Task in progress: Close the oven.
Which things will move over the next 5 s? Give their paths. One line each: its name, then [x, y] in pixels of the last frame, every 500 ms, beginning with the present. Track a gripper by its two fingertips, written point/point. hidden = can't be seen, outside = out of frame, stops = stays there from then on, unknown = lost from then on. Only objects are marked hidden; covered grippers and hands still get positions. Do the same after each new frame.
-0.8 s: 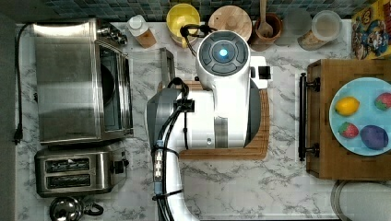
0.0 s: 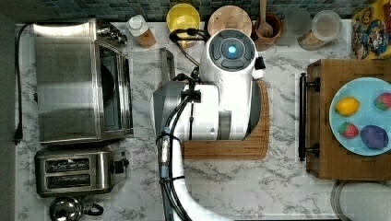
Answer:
gripper: [217, 88]/[211, 85] [207, 89]/[202, 88] [207, 89]/[202, 88] [205, 87]/[200, 87] [193, 91]/[189, 91] [185, 92]/[181, 92] [182, 94]/[178, 94] [179, 95]/[175, 95] [179, 95]/[175, 95] [178, 95]/[174, 95] [170, 94]/[166, 94]

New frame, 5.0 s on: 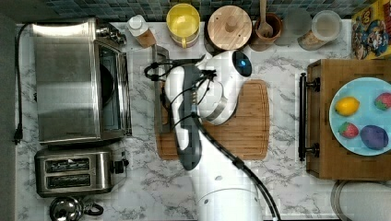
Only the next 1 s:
glass oven door with metal handle: [145, 91] [134, 90] [119, 90]
gripper: [170, 94]/[166, 94] [150, 91]/[145, 93] [117, 89]/[112, 91]

